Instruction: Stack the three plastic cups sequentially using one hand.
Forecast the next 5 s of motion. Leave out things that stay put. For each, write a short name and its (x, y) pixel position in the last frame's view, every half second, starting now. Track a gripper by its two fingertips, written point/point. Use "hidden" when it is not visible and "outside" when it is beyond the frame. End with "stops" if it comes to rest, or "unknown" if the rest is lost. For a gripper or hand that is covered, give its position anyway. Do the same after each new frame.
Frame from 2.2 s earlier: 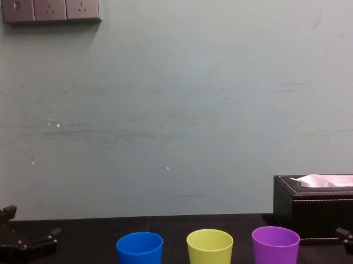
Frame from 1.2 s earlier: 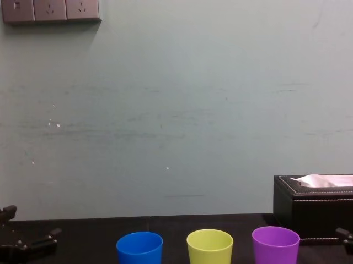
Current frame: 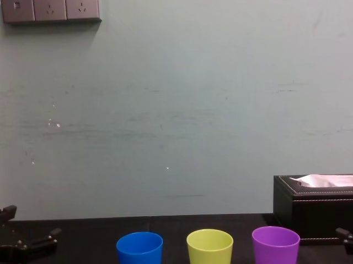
right gripper: (338, 233)/(352, 213) (338, 233)/(352, 213) (338, 233)/(352, 213) (341, 229)/(352, 210) (330, 239)/(349, 222) (312, 254)/(334, 248) (290, 263)/(318, 262) (268, 263)/(299, 259) (256, 263)/(288, 257) (252, 263)/(284, 257) (251, 263)/(280, 256)

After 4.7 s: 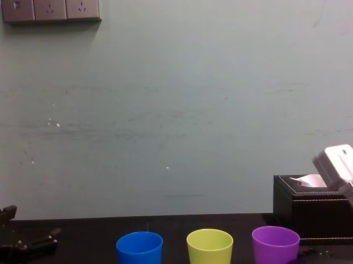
purple plastic cup: (275, 258) (275, 258) (276, 257) (276, 257) (276, 227) (260, 189) (209, 164) (164, 170) (140, 189) (139, 197) (138, 206)
right gripper: (250, 263)/(282, 256) (251, 263)/(279, 256) (252, 263)/(275, 255) (253, 263)/(272, 255) (252, 239)/(271, 222) (234, 198)/(253, 183) (184, 174)/(203, 160) (140, 181)/(158, 166) (114, 200)/(133, 183) (113, 209)/(132, 192) (113, 219)/(131, 201)

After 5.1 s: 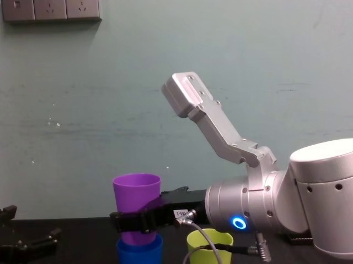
purple plastic cup: (138, 208) (138, 211) (139, 213) (137, 216) (137, 225) (140, 250) (141, 255) stops
right gripper: (113, 221)/(131, 202) (114, 224)/(132, 205) (115, 227)/(133, 208) (113, 230)/(131, 211) (112, 234)/(133, 214) (110, 237)/(146, 213) (110, 237)/(149, 211) (136, 237)/(177, 212) (169, 237)/(211, 213) (197, 241)/(240, 221) (204, 257)/(248, 252)

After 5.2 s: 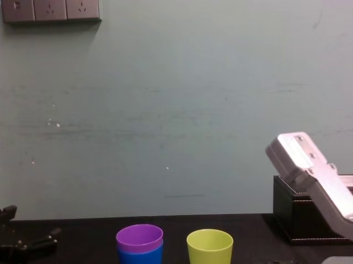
yellow plastic cup: (210, 260) (210, 260) (210, 260) (210, 260) (210, 260) (210, 260) (210, 260) (209, 260) (209, 260) (200, 243) (184, 214)
right gripper: (207, 263)/(250, 263) (197, 263)/(241, 263) (193, 263)/(236, 263) (189, 263)/(231, 263) (185, 263)/(227, 262) (183, 263)/(224, 260) (181, 263)/(222, 258) (180, 263)/(218, 255) (183, 263)/(209, 257) (175, 248)/(195, 241) (160, 221)/(180, 211)

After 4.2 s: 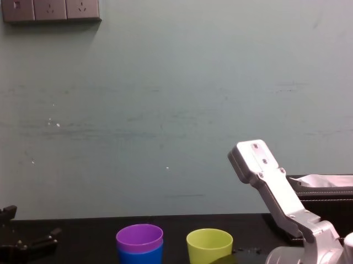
yellow plastic cup: (210, 260) (194, 231) (178, 203) (162, 175) (138, 190) (135, 201) (135, 207) (136, 211) (137, 214) (137, 220) (138, 233)
right gripper: (184, 263)/(205, 259) (169, 237)/(189, 229) (154, 210)/(173, 199) (138, 183)/(158, 169) (113, 198)/(133, 182) (110, 209)/(129, 192) (111, 216)/(130, 200) (111, 223)/(130, 206) (114, 227)/(132, 209) (113, 230)/(133, 211) (112, 223)/(143, 204)

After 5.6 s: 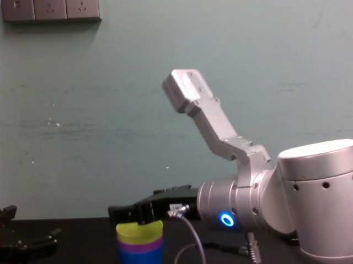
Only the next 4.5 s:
right gripper: (111, 216)/(155, 196) (146, 186)/(190, 174) (191, 203)/(237, 193) (204, 217)/(249, 206) stops

